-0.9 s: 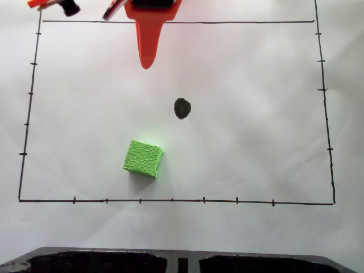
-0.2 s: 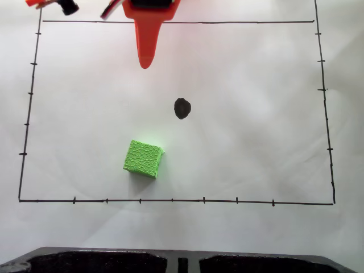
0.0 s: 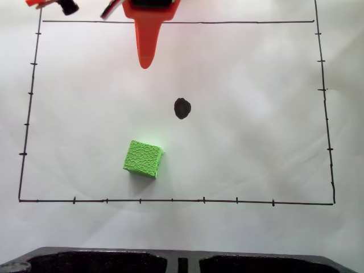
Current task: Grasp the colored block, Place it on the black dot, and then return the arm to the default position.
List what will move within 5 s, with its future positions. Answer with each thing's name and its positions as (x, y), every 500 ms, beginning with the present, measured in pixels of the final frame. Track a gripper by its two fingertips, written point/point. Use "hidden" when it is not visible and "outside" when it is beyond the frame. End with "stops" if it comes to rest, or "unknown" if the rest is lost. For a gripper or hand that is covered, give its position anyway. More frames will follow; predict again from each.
green textured block: (143, 159) (143, 159) (143, 159) (143, 159) (143, 159) (143, 159) (143, 158) (147, 149) (162, 122) (172, 108) (173, 107)
gripper: (143, 72)/(143, 72) (144, 73)/(144, 73) (138, 82)/(137, 82) (138, 122)/(130, 135) (146, 138)/(120, 181) (151, 140)/(128, 183) (159, 148)/(146, 175) (157, 141)/(149, 159) (169, 116)/(163, 135) (183, 98)/(179, 117) (182, 91)/(175, 128)

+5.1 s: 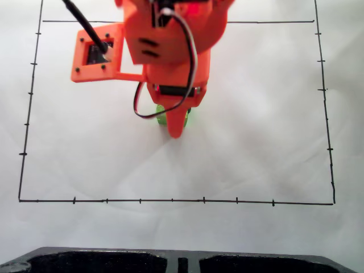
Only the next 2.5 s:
gripper: (182, 87)/(175, 128) (185, 64)/(188, 124) (169, 43)/(176, 63) (162, 59)/(162, 59) (161, 75)/(161, 75) (155, 75)/(155, 75)

